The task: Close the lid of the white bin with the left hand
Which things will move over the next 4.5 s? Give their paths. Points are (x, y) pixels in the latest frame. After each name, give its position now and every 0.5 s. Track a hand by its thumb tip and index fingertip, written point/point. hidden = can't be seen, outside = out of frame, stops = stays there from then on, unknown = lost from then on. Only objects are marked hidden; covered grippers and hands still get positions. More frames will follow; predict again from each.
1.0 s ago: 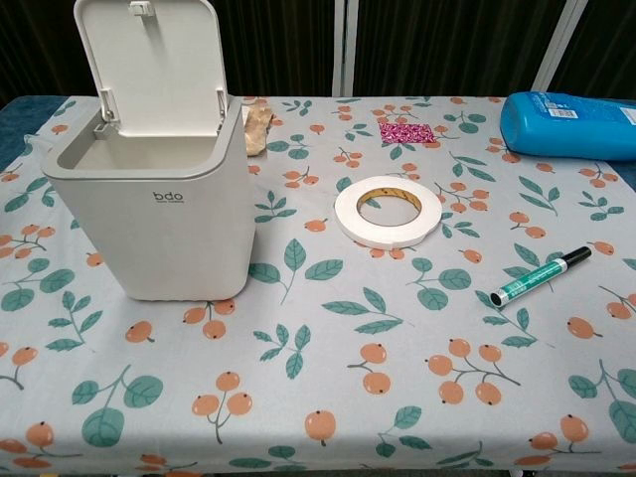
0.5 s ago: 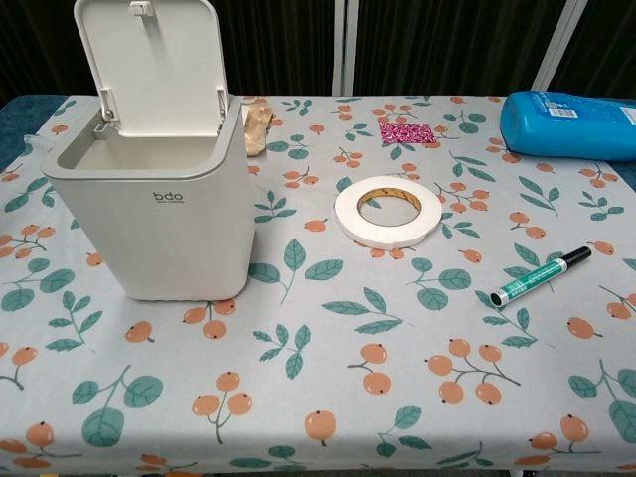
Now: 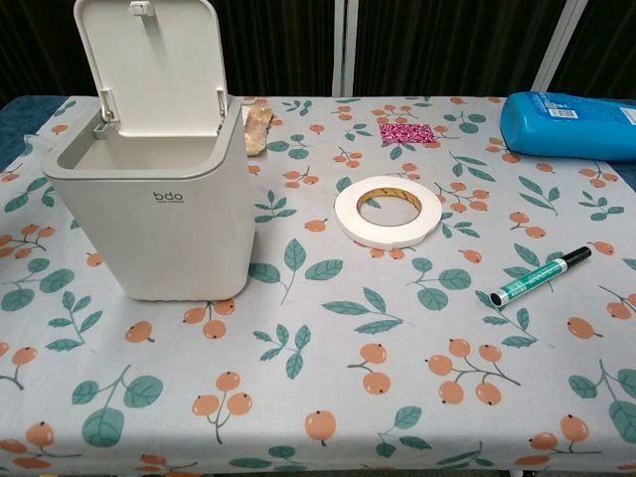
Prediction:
white bin lid: (154, 63) (154, 63) (150, 64) (141, 78) (138, 106) (141, 130) (144, 135) stops
black five-fingered robot hand: outside (0, 149)/(55, 38) (0, 145)/(87, 42) (14, 159)/(108, 54) (32, 210)/(128, 94) (43, 256)/(134, 131) (43, 270)/(131, 144) (43, 267)/(126, 141) (38, 252)/(114, 129) outside

